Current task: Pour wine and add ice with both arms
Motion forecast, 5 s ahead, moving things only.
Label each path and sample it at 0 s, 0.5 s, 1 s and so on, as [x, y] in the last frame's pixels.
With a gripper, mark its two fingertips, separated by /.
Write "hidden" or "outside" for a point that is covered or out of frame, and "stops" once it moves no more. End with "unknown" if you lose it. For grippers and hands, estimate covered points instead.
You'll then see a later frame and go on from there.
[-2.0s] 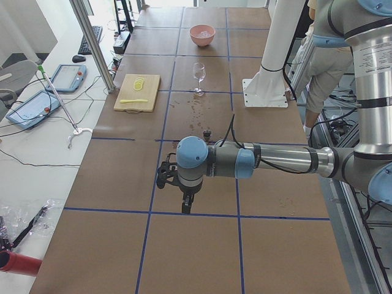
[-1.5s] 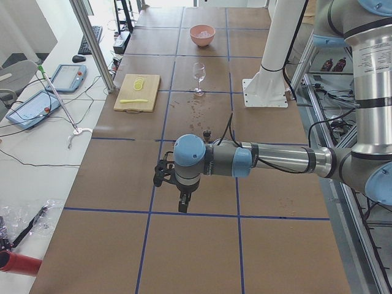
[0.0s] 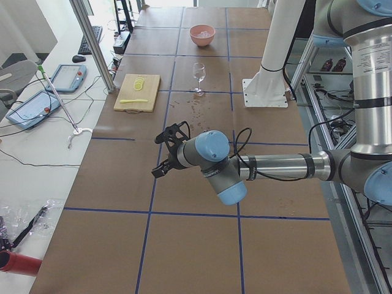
robot's left gripper: [155, 170]/[172, 156] [155, 146]/[169, 132] [165, 135]/[176, 122] [179, 131]/[187, 118] [195, 133]/[201, 120] [202, 141]/[207, 128] [204, 143]/[209, 131] [204, 144]/[208, 134] [204, 144]/[207, 136] stops

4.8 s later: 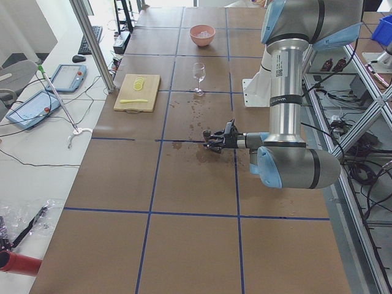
steel jigger cup: [207, 139] [206, 135] [205, 130] [204, 126] [201, 111] [198, 96] [195, 81] [196, 75] [197, 70] stops
robot's left gripper: [204, 145]/[206, 138] [204, 142]/[205, 139] [203, 139]/[204, 136] [201, 128]/[202, 126] [196, 108]/[198, 106] [192, 95]/[194, 93] [192, 83]/[193, 83] [193, 75]/[195, 75] [194, 71]/[195, 72] stops

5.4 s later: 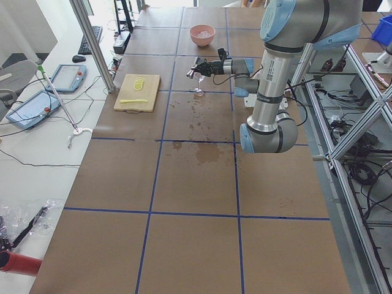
steel jigger cup: [194, 68] [193, 68] [193, 67] [192, 66] [192, 65] [191, 66] [189, 80] [188, 94] [193, 107] [199, 119] [201, 129]
robot's left gripper: [192, 69]/[193, 71] [190, 69]/[191, 71] [190, 68]/[190, 71] [191, 67]/[191, 70] [191, 65]/[191, 68] [189, 65]/[190, 67] [187, 76]/[187, 78] [185, 95]/[186, 97] [187, 112]/[188, 114] [195, 122]/[197, 122] [199, 133]/[201, 132]

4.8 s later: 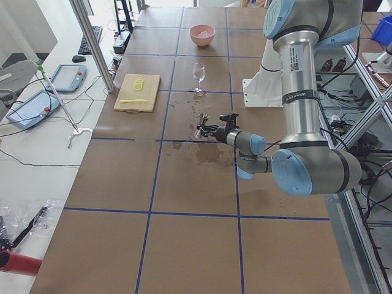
steel jigger cup: [202, 126] [201, 132] [200, 137] [199, 141] [199, 139] [200, 138] [201, 138] stops
robot's left gripper: [198, 127]/[200, 126] [199, 138]/[202, 136] [199, 142]/[201, 139] [197, 144]/[199, 141] [196, 142]/[198, 139] [199, 141]/[201, 138] [200, 140]/[202, 138] [201, 140]/[203, 138] [201, 141]/[204, 137] [200, 143]/[208, 132] [197, 138]/[206, 127]

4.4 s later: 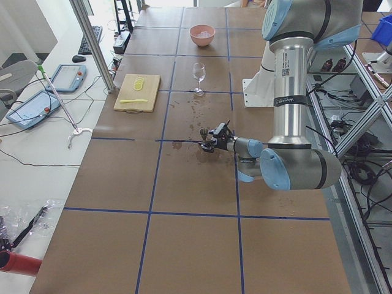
robot's left gripper: [200, 143]/[207, 133] [198, 141]/[206, 129] [197, 133]/[206, 121] [195, 126]/[205, 115] [176, 126]/[189, 117] [152, 133]/[166, 124] [143, 156]/[156, 144] [150, 185]/[160, 168] [172, 213]/[180, 194] [183, 222]/[186, 199] [182, 216]/[184, 192]

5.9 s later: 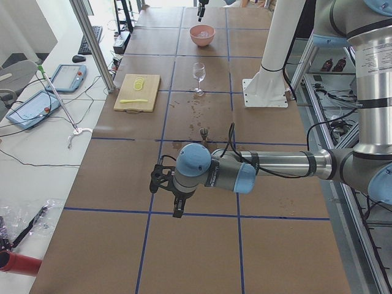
clear ice cube: [203, 34] [203, 34] [203, 34] [203, 34] [203, 34] [201, 34] [199, 32] [197, 31] [199, 41] [200, 53] [200, 63]
robot's right gripper: [200, 23]/[199, 17] [204, 32]/[203, 27] [204, 36]/[204, 31] [204, 36]/[204, 33] [203, 36]/[203, 33] [202, 35]/[202, 33] [201, 30]/[201, 28] [198, 31]/[198, 30] [201, 40]/[201, 38] [199, 57]/[200, 55] [201, 64]/[202, 62]

